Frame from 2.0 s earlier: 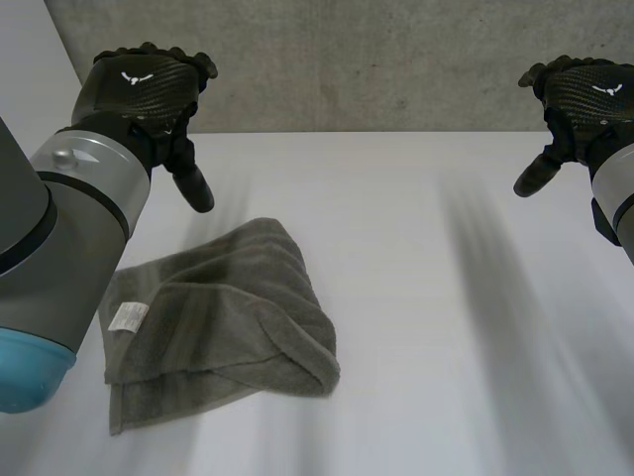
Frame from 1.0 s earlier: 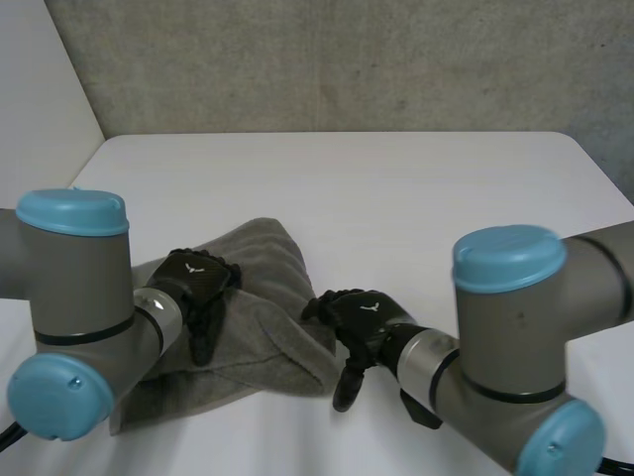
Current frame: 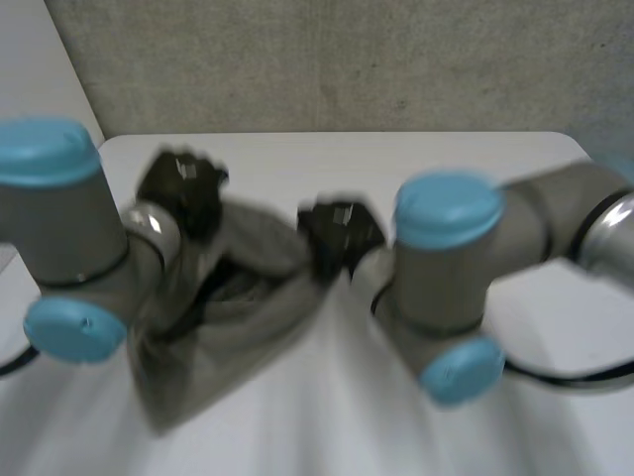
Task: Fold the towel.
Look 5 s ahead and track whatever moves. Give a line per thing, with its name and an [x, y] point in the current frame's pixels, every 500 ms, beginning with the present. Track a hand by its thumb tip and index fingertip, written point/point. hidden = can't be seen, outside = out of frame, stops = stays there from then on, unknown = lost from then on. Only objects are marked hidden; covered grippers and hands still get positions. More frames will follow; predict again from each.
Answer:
gray towel: [225, 302] [307, 69] [365, 260] [355, 268] [350, 267] [349, 261] [350, 258] [357, 267] [358, 287] [358, 303] [357, 303]
left hand: [205, 235]/[224, 183] [139, 38]/[149, 5] [189, 298]/[209, 248] [181, 303]/[201, 252] [177, 306]/[197, 255] [173, 305]/[193, 255] [162, 297]/[180, 245] [134, 272]/[152, 213] [143, 286]/[162, 229] [151, 298]/[171, 243] [155, 303]/[174, 250]
right hand: [325, 278]/[303, 230] [396, 58]/[376, 15] [399, 330]/[358, 284] [420, 281]/[382, 241] [438, 263]/[402, 226] [455, 257]/[421, 224] [476, 249]/[443, 219] [509, 258]/[466, 223] [511, 286]/[468, 249] [508, 311]/[466, 272] [481, 331]/[449, 285]

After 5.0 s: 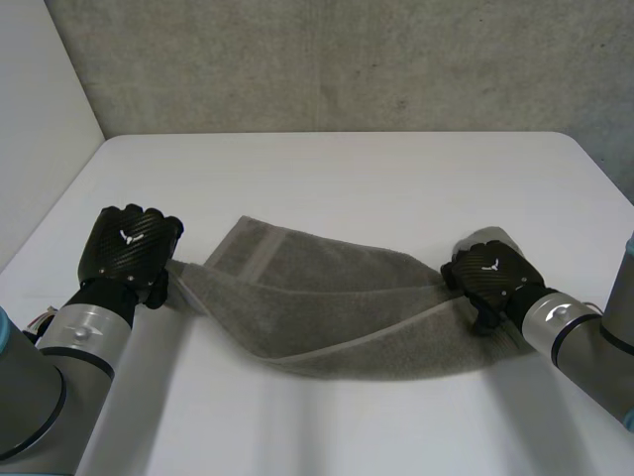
gray towel: [357, 303] [350, 300] [344, 297] [349, 300] [357, 298] [359, 284] [363, 260] [366, 239] [361, 243] [353, 253] [355, 275]
left hand: [155, 303]/[174, 250] [147, 293]/[167, 236] [140, 283]/[160, 222] [160, 308]/[180, 252] [167, 318]/[189, 264] [163, 310]/[185, 254] [151, 262]/[174, 209] [143, 184]/[171, 142] [124, 213]/[153, 166] [103, 268]/[131, 212] [121, 273]/[150, 218]
right hand: [481, 331]/[449, 285] [482, 324]/[452, 280] [482, 317]/[456, 275] [477, 326]/[437, 260] [469, 295]/[436, 241] [474, 247]/[442, 214] [510, 184]/[473, 146] [555, 119]/[513, 81] [577, 155]/[534, 113] [593, 216]/[550, 169] [577, 261]/[534, 217]

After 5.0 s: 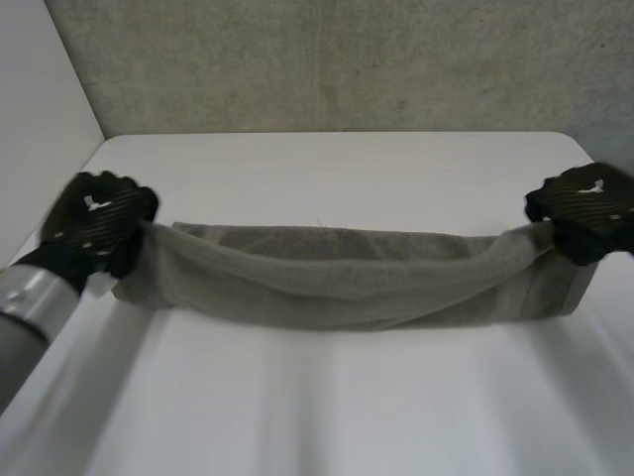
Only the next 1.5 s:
left hand: [121, 273]/[150, 218] [189, 244]/[204, 211] [198, 260]/[217, 185] [186, 268]/[189, 171]
right hand: [577, 261]/[534, 217] [519, 248]/[494, 215] [505, 256]/[479, 194] [525, 308]/[494, 237]

